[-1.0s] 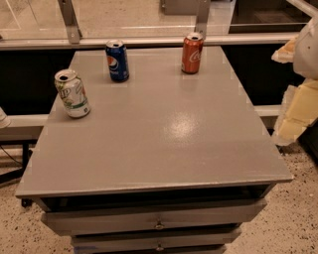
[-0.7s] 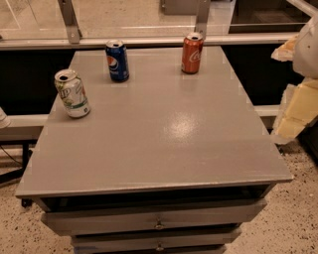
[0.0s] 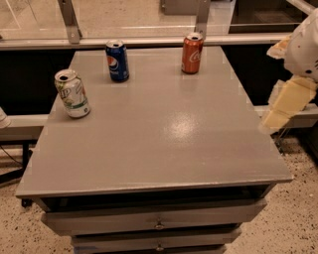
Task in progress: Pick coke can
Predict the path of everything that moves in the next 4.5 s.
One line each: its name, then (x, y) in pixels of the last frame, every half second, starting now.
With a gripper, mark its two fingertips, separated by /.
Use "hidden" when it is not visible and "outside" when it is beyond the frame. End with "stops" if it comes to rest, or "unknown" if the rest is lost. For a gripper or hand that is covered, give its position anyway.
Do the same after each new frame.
red coke can: (192, 53) (192, 53) (192, 53) (192, 53) (192, 53) (192, 53) (192, 53) (193, 52) (196, 50) (199, 46)
robot gripper with yellow fingers: (264, 129)/(269, 53) (234, 107)/(255, 51) (213, 90)/(240, 48) (197, 77)/(225, 47) (185, 69)/(209, 48) (178, 69)/(198, 49) (178, 64)/(192, 50) (182, 60)/(189, 51) (186, 57)/(193, 48) (189, 54)/(196, 44)

